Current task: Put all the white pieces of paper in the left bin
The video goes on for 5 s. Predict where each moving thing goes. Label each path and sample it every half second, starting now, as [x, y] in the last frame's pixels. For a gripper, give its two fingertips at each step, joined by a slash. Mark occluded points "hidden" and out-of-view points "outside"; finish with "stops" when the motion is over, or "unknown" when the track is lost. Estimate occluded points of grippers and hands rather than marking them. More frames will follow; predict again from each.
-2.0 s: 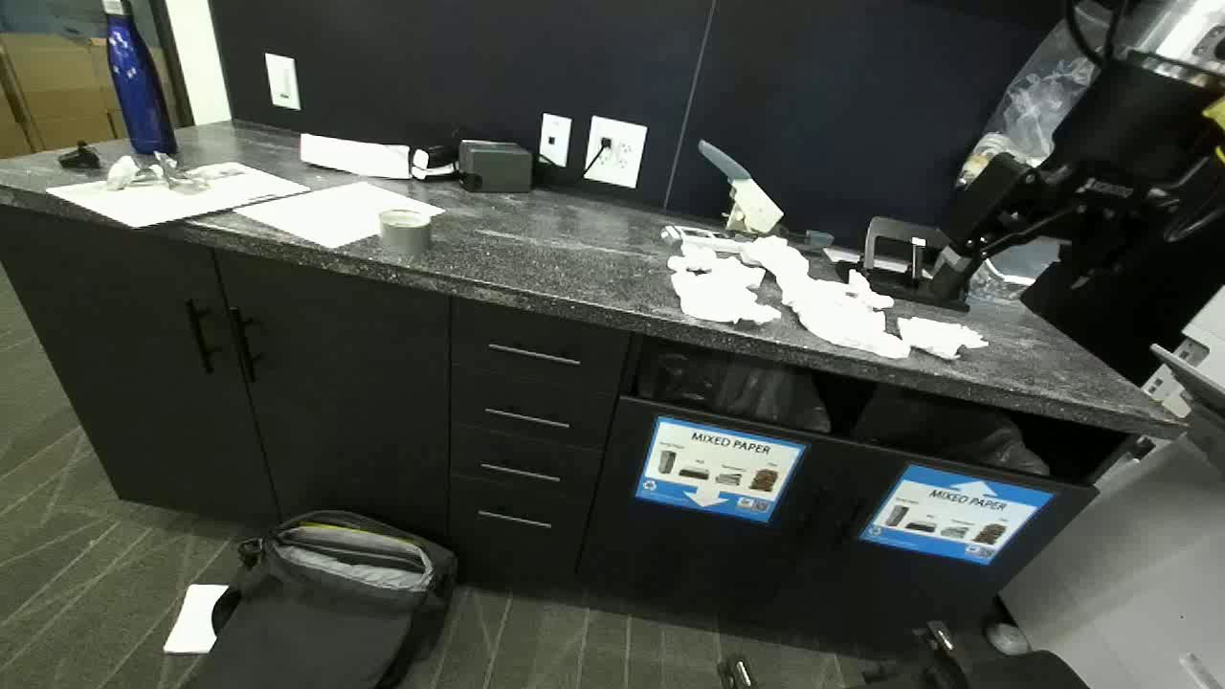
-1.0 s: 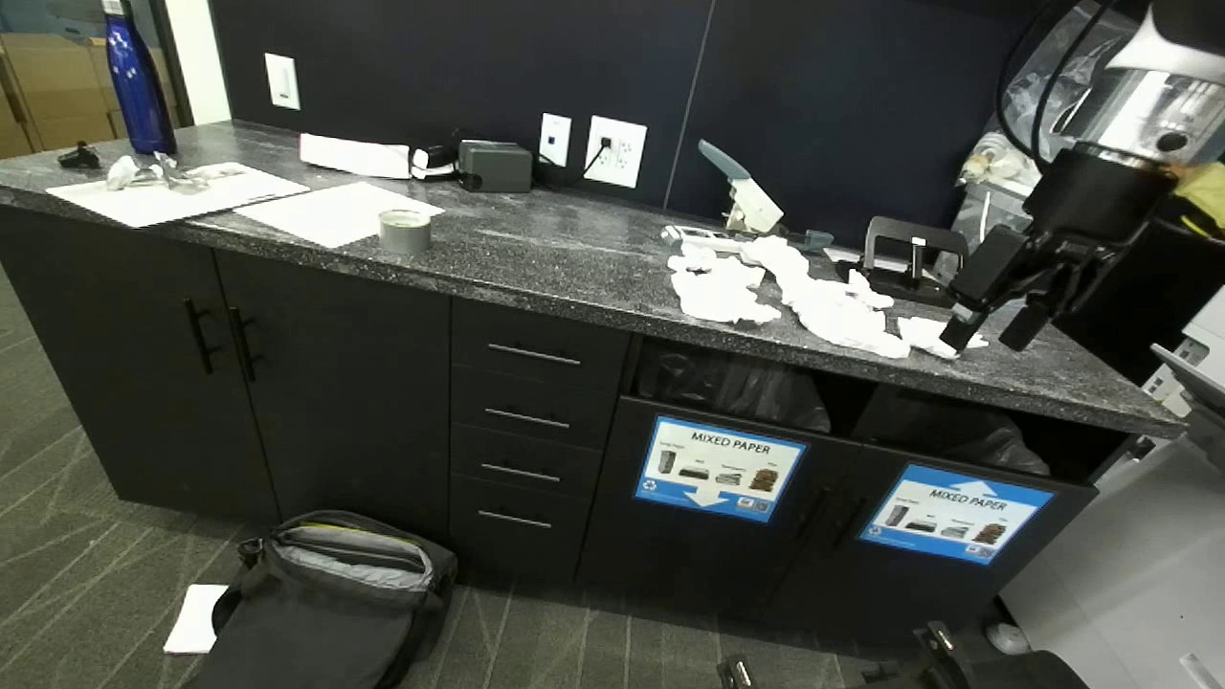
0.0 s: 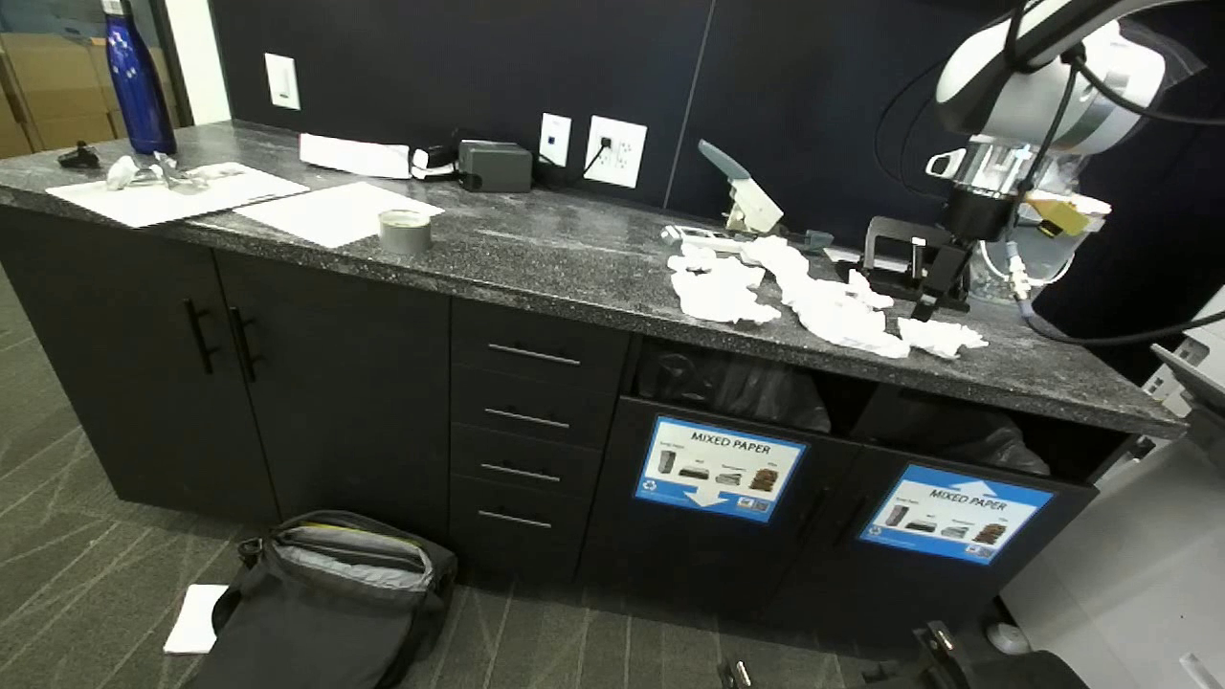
long crumpled white paper: [844, 318] [844, 318] [844, 318] [846, 318] [850, 318] [853, 320] [855, 328] [814, 372] [780, 409] [776, 445] [786, 468]
gripper: [931, 308]/[922, 320] [897, 314]/[893, 326] [871, 323]/[868, 335] [872, 328]/[868, 341] [870, 335]/[865, 347] [871, 340]/[866, 346] [871, 357]/[869, 358] [828, 408]/[825, 410] [789, 453]/[784, 453] [783, 490]/[776, 489] [796, 501]/[787, 500]

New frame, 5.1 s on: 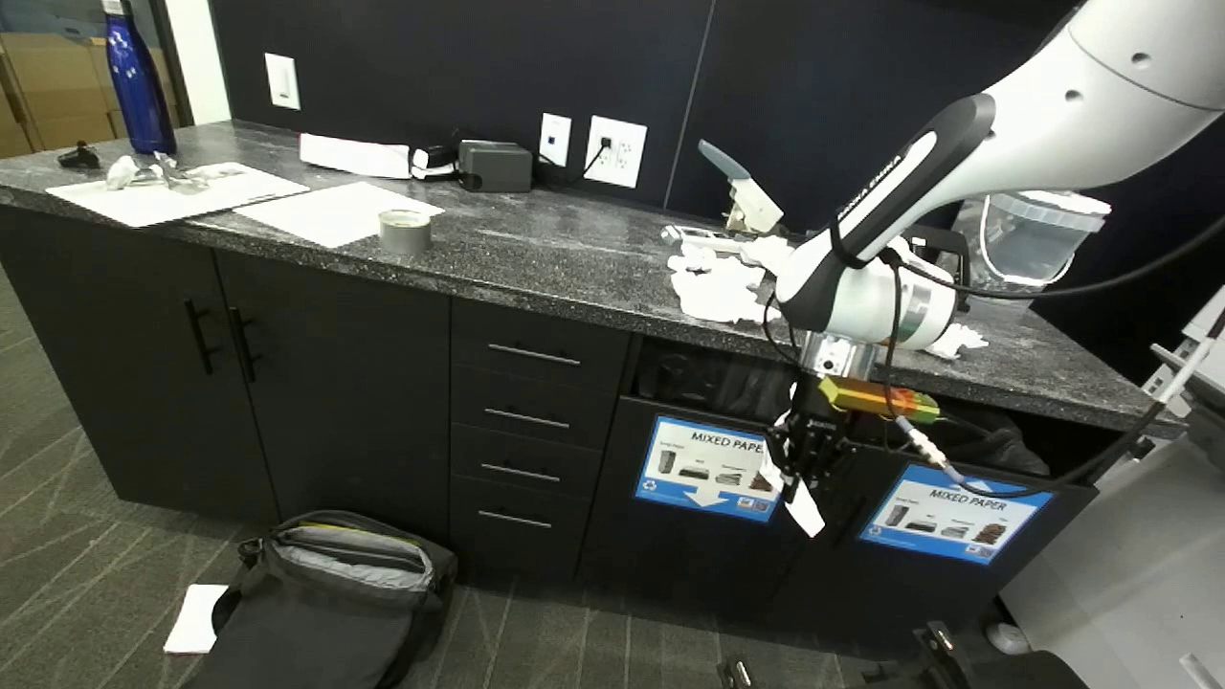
long crumpled white paper: [789, 471] [768, 439] [760, 404] [760, 396] hidden hidden hidden hidden hidden hidden hidden
gripper: [798, 502]/[789, 501] [775, 464]/[767, 463] [763, 416]/[755, 414] [756, 413]/[751, 412] [747, 395]/[742, 393] [743, 390]/[738, 387] [754, 398]/[729, 385] [768, 405]/[725, 385] [763, 402]/[714, 382] [853, 320]/[798, 297] [971, 271]/[912, 255]

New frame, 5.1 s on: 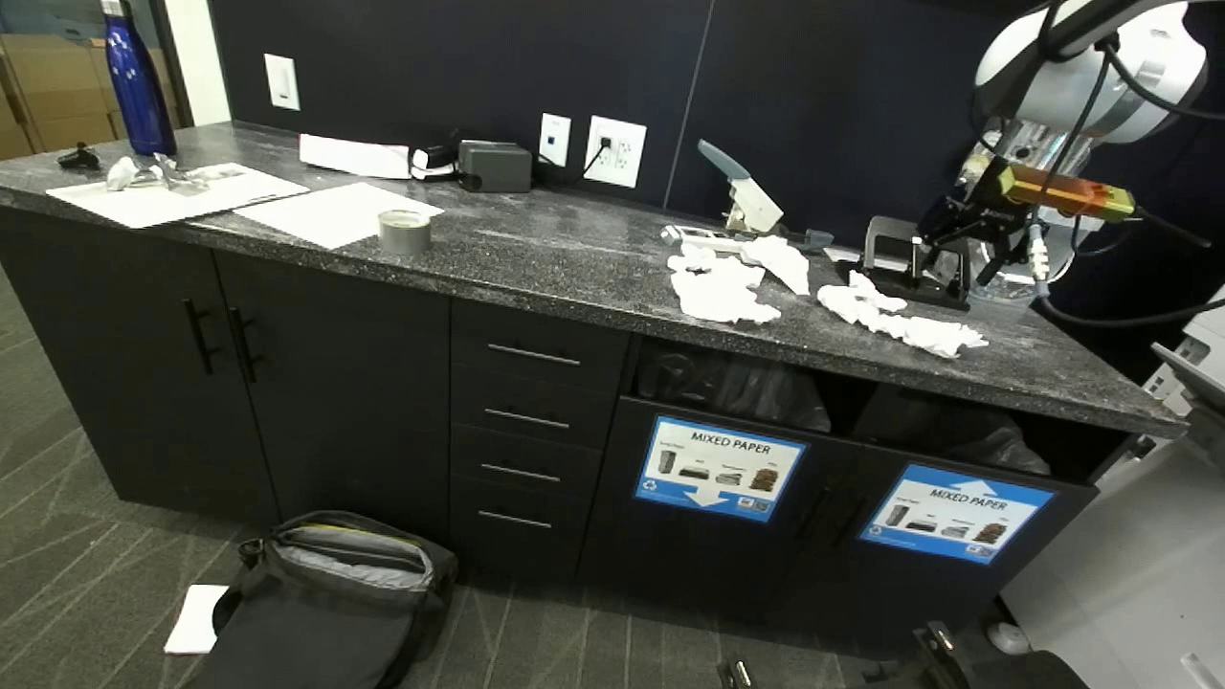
gripper: [980, 281]/[923, 268] [982, 317]/[931, 310] [976, 336]/[927, 333] [969, 310]/[920, 307] [964, 292]/[913, 287] [954, 288]/[904, 271] [947, 281]/[905, 257] [940, 295]/[904, 271] [941, 299]/[910, 277] [959, 325]/[929, 304] [950, 351]/[922, 331]

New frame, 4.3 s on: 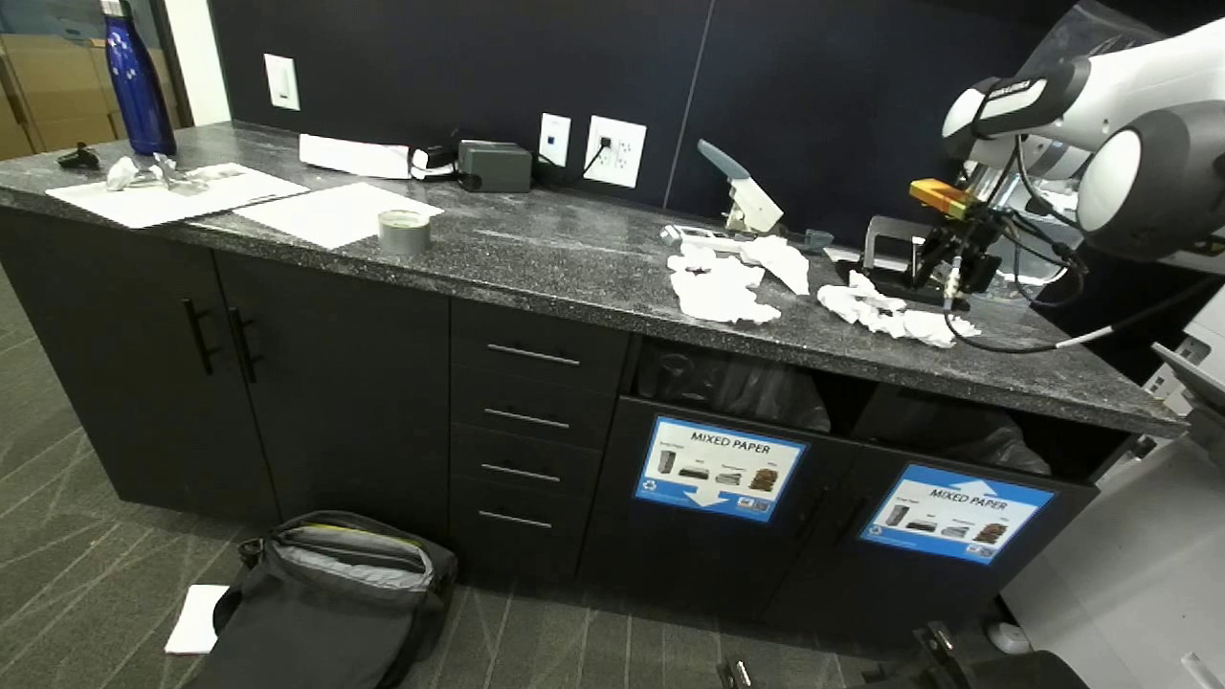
small crumpled white paper: [938, 327] [937, 329] [936, 330] [937, 328] [932, 320] [918, 333] [916, 378] [884, 430] [847, 456] [802, 443] [775, 434]
gripper: [951, 309]/[921, 287] [956, 341]/[926, 320] [944, 350]/[924, 337] [942, 346]/[935, 343] [941, 332]/[930, 328] [926, 345]/[915, 341] [951, 404]/[942, 401] [937, 477]/[930, 476] [867, 480]/[861, 481] [816, 460]/[810, 460] [787, 453]/[780, 454]

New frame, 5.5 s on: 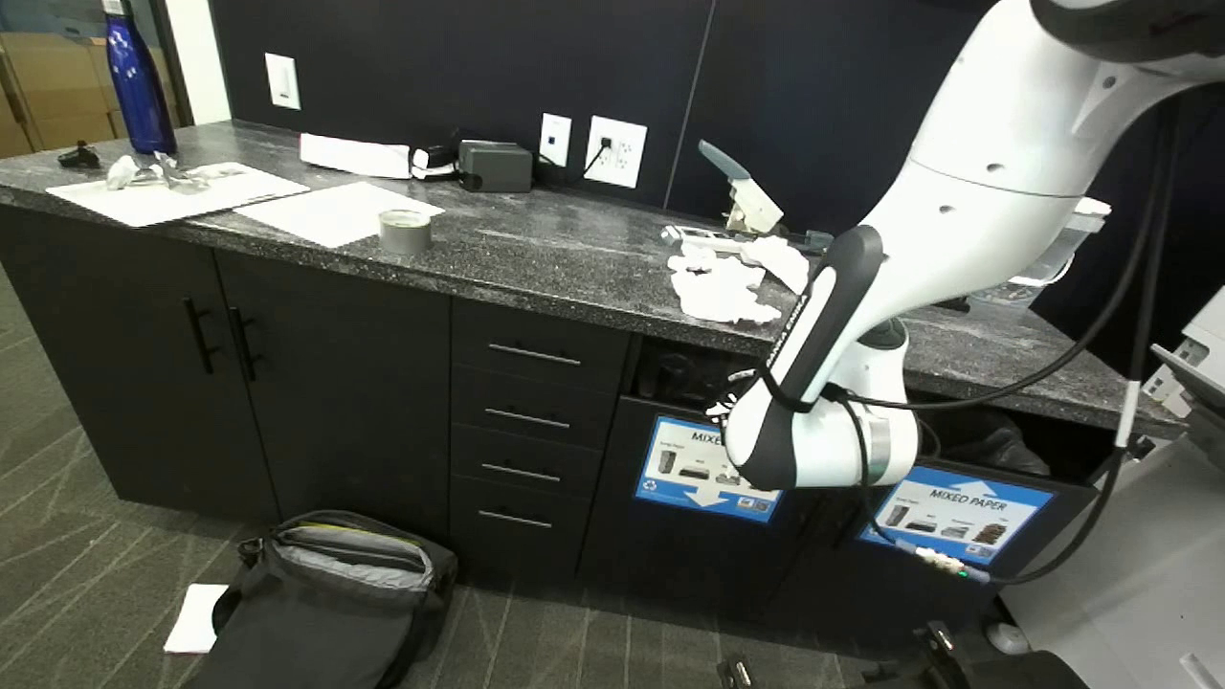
small crumpled white paper: [739, 404] [725, 392] [712, 380] [712, 375] hidden hidden hidden hidden hidden hidden hidden
gripper: [741, 446]/[735, 446] [706, 428]/[700, 427] [705, 401]/[699, 399] [719, 387]/[712, 385] [737, 390]/[706, 381] [753, 398]/[710, 385] [751, 424]/[704, 412] [802, 354]/[748, 345] [893, 268]/[835, 266] [904, 287]/[854, 279] [877, 306]/[835, 298]

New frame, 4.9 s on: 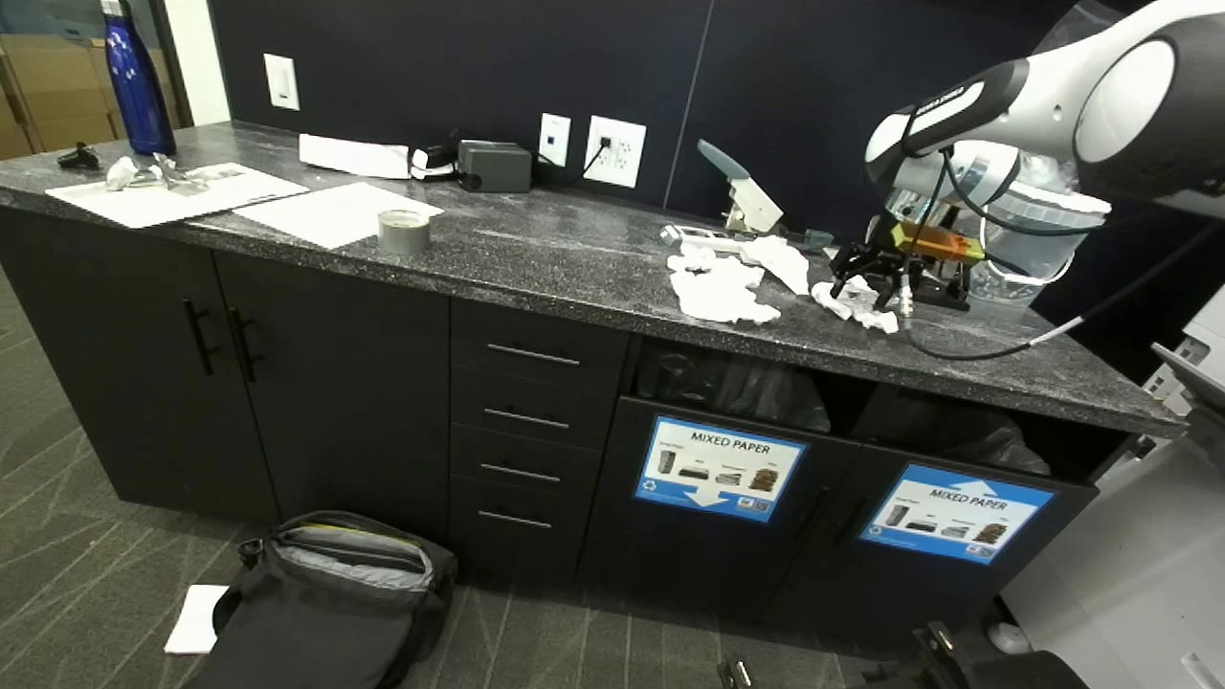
twisted crumpled white paper: [854, 302] [849, 300] [844, 299] [847, 304] [861, 325] [854, 318] [846, 311] [846, 319] [861, 350] [851, 394] [820, 442]
gripper: [881, 306]/[838, 298] [862, 315]/[821, 309] [852, 312]/[833, 310] [856, 321]/[852, 321] [874, 348]/[870, 347] [865, 339]/[860, 338] [853, 320]/[848, 319] [853, 339]/[847, 339] [872, 364]/[866, 364] [903, 439]/[898, 438] [843, 478]/[837, 478]

